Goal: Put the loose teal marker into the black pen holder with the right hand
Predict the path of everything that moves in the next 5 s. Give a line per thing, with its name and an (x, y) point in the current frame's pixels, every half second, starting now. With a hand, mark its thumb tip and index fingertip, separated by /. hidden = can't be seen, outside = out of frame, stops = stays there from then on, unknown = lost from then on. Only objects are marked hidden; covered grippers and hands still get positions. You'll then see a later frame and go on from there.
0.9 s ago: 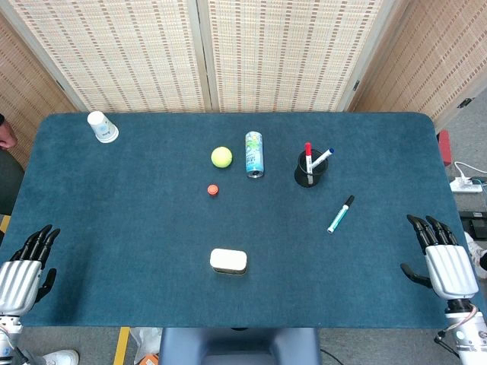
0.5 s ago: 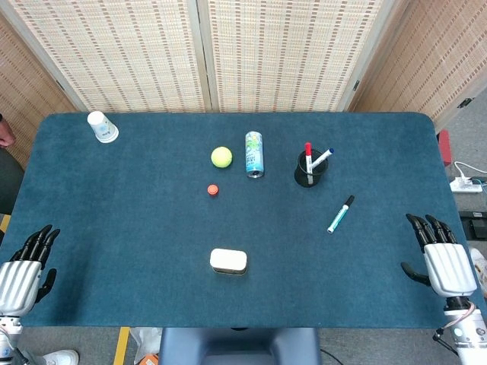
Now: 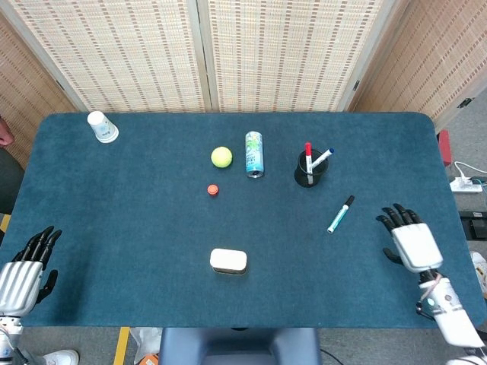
teal marker with black cap: (341, 214) (341, 214) (341, 214) (343, 219) (343, 222) (336, 215) (327, 194) (315, 176) (305, 163) (308, 159) (307, 165)
left robot hand: (55, 271)/(62, 230) (54, 270)/(60, 229) (54, 269)/(61, 229) (55, 269)/(61, 230) (55, 270)/(62, 230) (56, 270)/(63, 230) (55, 269)/(62, 229) (53, 266)/(59, 227) (50, 263)/(54, 224) (48, 260)/(52, 220) (47, 259)/(51, 220)
right robot hand: (384, 249)/(377, 217) (357, 235)/(348, 209) (346, 230)/(339, 206) (343, 228)/(337, 207) (339, 229)/(335, 208) (330, 222)/(330, 206) (318, 200)/(321, 186) (308, 181)/(309, 166) (301, 168)/(301, 154) (306, 164)/(308, 149) (305, 170)/(306, 152)

